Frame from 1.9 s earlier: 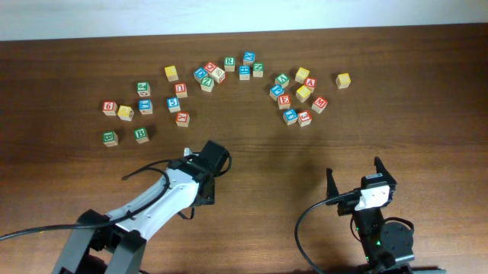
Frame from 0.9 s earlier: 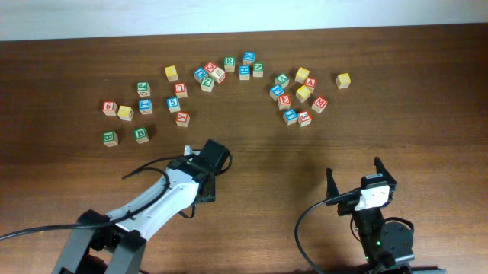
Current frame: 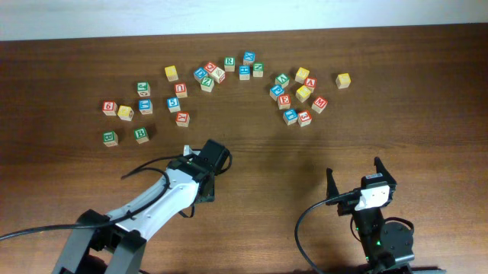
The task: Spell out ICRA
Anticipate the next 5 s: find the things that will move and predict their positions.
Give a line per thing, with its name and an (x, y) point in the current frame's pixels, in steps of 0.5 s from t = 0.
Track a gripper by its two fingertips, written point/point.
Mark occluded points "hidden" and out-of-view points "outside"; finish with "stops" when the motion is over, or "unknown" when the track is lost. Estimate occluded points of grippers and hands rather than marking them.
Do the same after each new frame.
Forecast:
robot's left gripper: (189, 191)/(189, 191) (189, 191)/(189, 191) (189, 191)/(189, 191) (189, 191)/(189, 191) (189, 191)/(189, 191) (189, 192)/(189, 192) (189, 193)/(189, 193) (189, 193)/(189, 193) (198, 177)/(198, 177) (202, 182)/(202, 182) (203, 185)/(203, 185)

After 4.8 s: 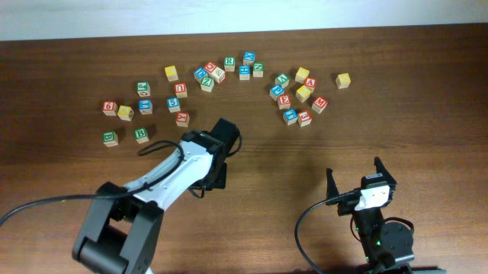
robot's left gripper: (203, 184)/(203, 184) (200, 183)/(200, 183) (197, 180)/(197, 180) (197, 180)/(197, 180) (197, 180)/(197, 180) (198, 181)/(198, 181) (204, 175)/(204, 175) (196, 176)/(196, 176) (197, 187)/(197, 187) (191, 198)/(191, 198) (189, 199)/(189, 199)

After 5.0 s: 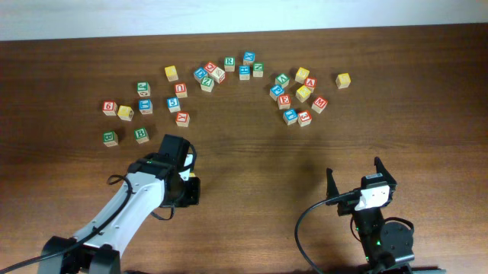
robot's left gripper: (189, 199)/(189, 199) (189, 201)/(189, 201) (187, 200)/(187, 200) (187, 196)/(187, 196) (188, 194)/(188, 194) (187, 192)/(187, 192) (186, 190)/(186, 190) (186, 190)/(186, 190) (190, 200)/(190, 200) (191, 178)/(191, 178) (192, 163)/(192, 163)

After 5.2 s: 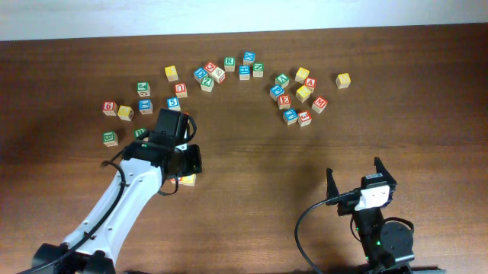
robot's left gripper: (190, 164)/(190, 164) (206, 173)/(206, 173) (200, 174)/(200, 174) (196, 171)/(196, 171) (201, 183)/(201, 183) (195, 200)/(195, 200) (191, 196)/(191, 196) (189, 196)/(189, 196) (188, 191)/(188, 191) (190, 202)/(190, 202) (163, 188)/(163, 188)

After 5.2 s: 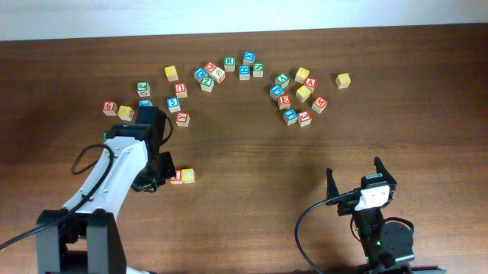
robot's left gripper: (157, 185)/(157, 185) (161, 186)/(161, 186) (161, 180)/(161, 180) (163, 180)/(163, 180) (163, 180)/(163, 180) (165, 180)/(165, 180) (166, 178)/(166, 178) (167, 174)/(167, 174) (168, 172)/(168, 172) (169, 172)/(169, 172) (137, 176)/(137, 176)

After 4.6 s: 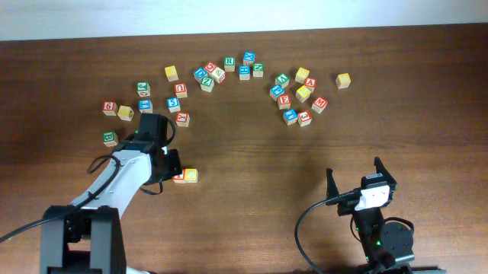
robot's left gripper: (167, 172)/(167, 172) (128, 177)/(128, 177) (97, 193)/(127, 169) stops
robot's right gripper: (330, 169)/(369, 161) (330, 169)/(369, 161) (330, 169)/(369, 161) (330, 169)/(369, 161) (330, 169)/(369, 161) (330, 169)/(369, 161) (330, 169)/(369, 161) (330, 169)/(369, 161) (322, 171)/(361, 158) (354, 140)/(406, 125) (338, 65)/(388, 52)

